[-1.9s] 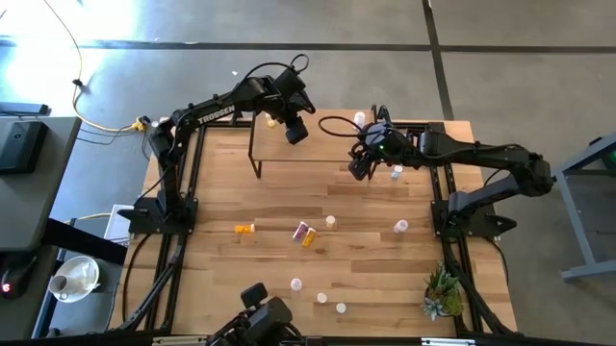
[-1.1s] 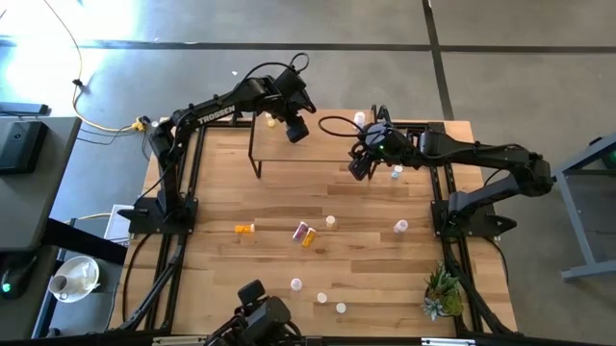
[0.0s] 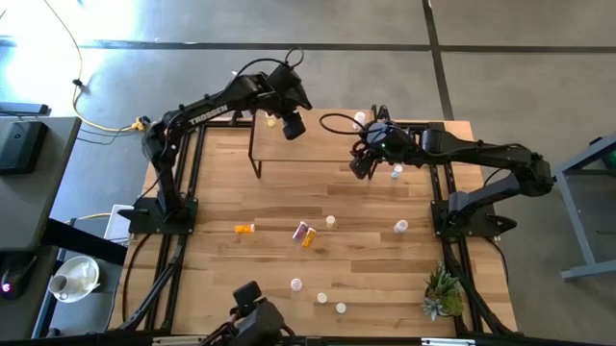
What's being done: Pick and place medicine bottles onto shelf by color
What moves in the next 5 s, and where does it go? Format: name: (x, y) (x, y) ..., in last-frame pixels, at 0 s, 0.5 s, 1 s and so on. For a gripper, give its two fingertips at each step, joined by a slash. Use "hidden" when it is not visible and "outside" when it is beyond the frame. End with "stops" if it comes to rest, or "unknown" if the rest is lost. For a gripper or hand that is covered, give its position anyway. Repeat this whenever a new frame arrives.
robot's left gripper: (295, 110)/(299, 119) (287, 98)/(291, 108) (283, 119)/(285, 129) (277, 130)/(279, 139) (275, 147)/(278, 156) (272, 157)/(274, 166) stops
robot's right gripper: (351, 152)/(360, 142) (360, 146)/(370, 137) (398, 146)/(410, 139) (406, 162)/(418, 158) (403, 172)/(416, 172) (401, 167)/(413, 168) (396, 166)/(408, 168) (396, 163)/(408, 165) (393, 166)/(405, 167) stops

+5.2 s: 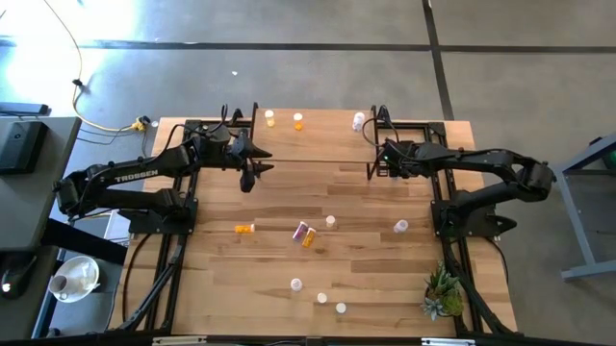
robot's right gripper: (394, 170)/(400, 170) (396, 168)/(402, 169) (401, 155)/(407, 156) (407, 115)/(414, 115) (383, 86)/(390, 85) (345, 93)/(351, 90) (327, 121)/(331, 117) stops

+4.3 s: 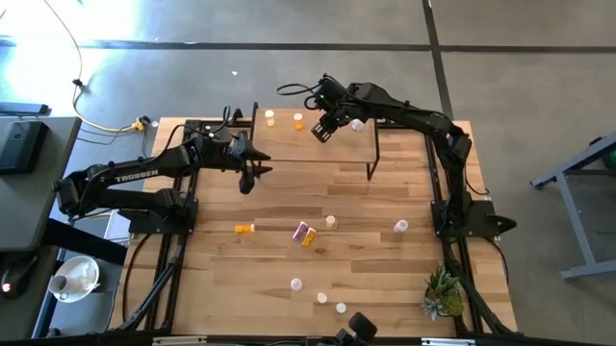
robot's left gripper: (270, 159)/(272, 168) (270, 159)/(272, 168) (270, 159)/(272, 168) (270, 159)/(272, 168) (269, 162)/(270, 171) (265, 179)/(266, 188) (254, 198)/(254, 208) (249, 214)/(248, 223) (242, 223)/(242, 233) stops
robot's right gripper: (326, 124)/(330, 120) (327, 124)/(331, 119) (326, 125)/(334, 117) (328, 119)/(336, 110) (335, 116)/(343, 106) (341, 143)/(347, 132) (344, 169)/(350, 159) (332, 182)/(337, 171) stops

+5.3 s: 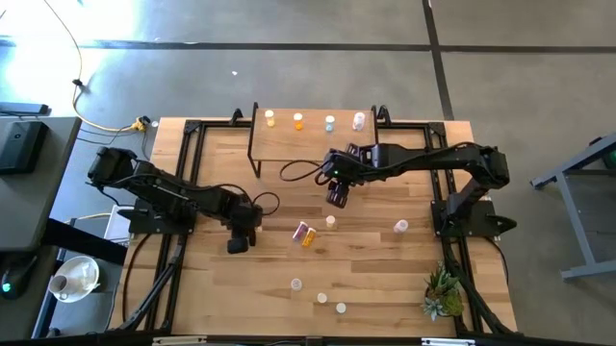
orange medicine bottle: hidden hidden (300, 195) (304, 185) (306, 180) (306, 180) (306, 180) (307, 177) (310, 160) (312, 129) (311, 112)
robot's left gripper: (248, 228)/(248, 233) (279, 214)/(279, 219) (303, 195)/(303, 200) (306, 185)/(307, 191) (307, 178)/(308, 184) (307, 178)/(308, 184) (307, 178)/(308, 184) (307, 175)/(308, 187) (290, 164)/(293, 179) (283, 168)/(284, 181) (284, 173)/(285, 185)
robot's right gripper: (330, 185)/(335, 173) (323, 181)/(326, 169) (317, 188)/(319, 175) (306, 191)/(305, 177) (305, 188)/(305, 174) (305, 183)/(305, 175) (306, 183)/(306, 176) (306, 183)/(306, 176) (307, 166)/(308, 159) (309, 130)/(311, 124) (310, 114)/(313, 109)

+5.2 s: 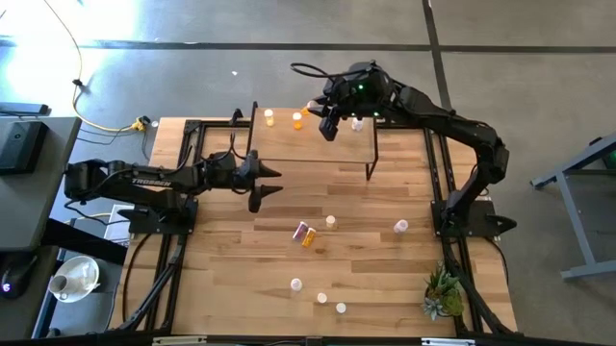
orange medicine bottle: (309, 108) (305, 117) (299, 127) (299, 128) (298, 132) (296, 137) stops
robot's left gripper: (281, 175)/(283, 187) (283, 183)/(283, 195) (276, 179)/(277, 192) (268, 178)/(270, 191) stops
robot's right gripper: (309, 110)/(312, 104) (301, 120)/(304, 115) (295, 126)/(298, 121) (298, 110)/(302, 105) (295, 135)/(298, 130) (293, 141)/(296, 135) (294, 140)/(297, 134) (294, 141)/(297, 133) (294, 139)/(298, 131) (295, 138)/(298, 130) (303, 132)/(307, 123)

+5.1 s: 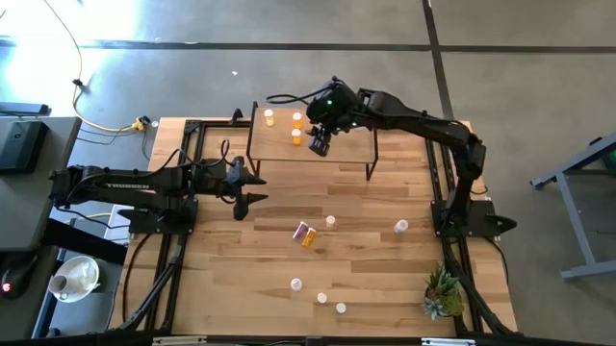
purple medicine bottle: (300, 232) (300, 232) (300, 232) (300, 232) (300, 232) (300, 232) (300, 231) (299, 229) (302, 225) (305, 207) (304, 194)
robot's left gripper: (267, 184)/(268, 196) (270, 185)/(272, 198) (281, 204)/(284, 218) (288, 219)/(293, 232) (293, 224)/(298, 236) (294, 226)/(300, 237) (294, 226)/(300, 237) (295, 229)/(298, 233) (298, 225)/(300, 230) (301, 206)/(304, 211) (304, 193)/(305, 199)
robot's right gripper: (307, 134)/(311, 125) (321, 125)/(325, 116) (327, 127)/(331, 118) (327, 128)/(333, 120) (328, 129)/(334, 121) (328, 129)/(333, 120) (328, 129)/(333, 120) (328, 129)/(333, 121) (332, 148)/(335, 139) (333, 181)/(332, 170) (324, 182)/(323, 171)

